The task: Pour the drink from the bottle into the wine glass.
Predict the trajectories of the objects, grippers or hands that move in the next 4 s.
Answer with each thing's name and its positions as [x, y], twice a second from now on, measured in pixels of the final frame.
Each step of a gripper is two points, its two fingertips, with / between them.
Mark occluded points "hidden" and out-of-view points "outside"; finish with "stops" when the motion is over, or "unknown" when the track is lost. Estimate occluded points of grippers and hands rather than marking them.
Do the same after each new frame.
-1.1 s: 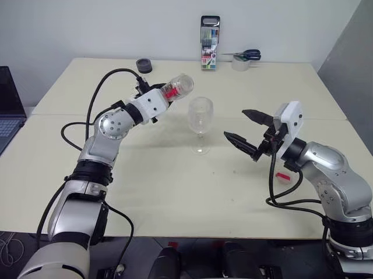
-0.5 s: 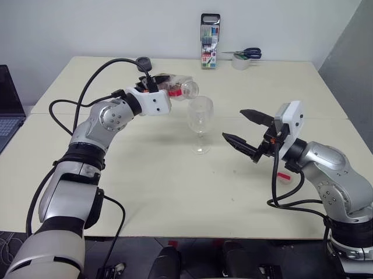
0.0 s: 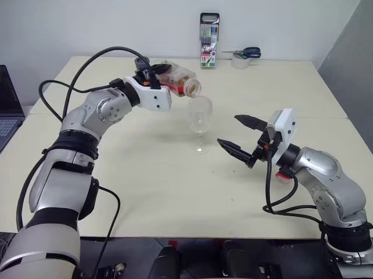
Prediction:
clear plastic drink bottle with red label: [174, 78] [172, 76] [171, 73] [171, 70] [171, 69] [171, 69] [175, 73] [154, 70] [122, 115]
left gripper: [172, 66]/[164, 89] [171, 62]/[161, 85] [170, 59]/[160, 83] [170, 55]/[160, 80] [170, 54]/[159, 78] [170, 53]/[159, 78] [172, 59]/[166, 83] [142, 66]/[161, 79] [111, 119]/[133, 120]
right gripper: [217, 139]/[234, 116] [217, 138]/[235, 116] [214, 139]/[232, 117] [211, 140]/[230, 118] [210, 140]/[230, 118] [209, 141]/[228, 120] [209, 141]/[228, 120] [203, 145]/[221, 121] [189, 154]/[204, 128]

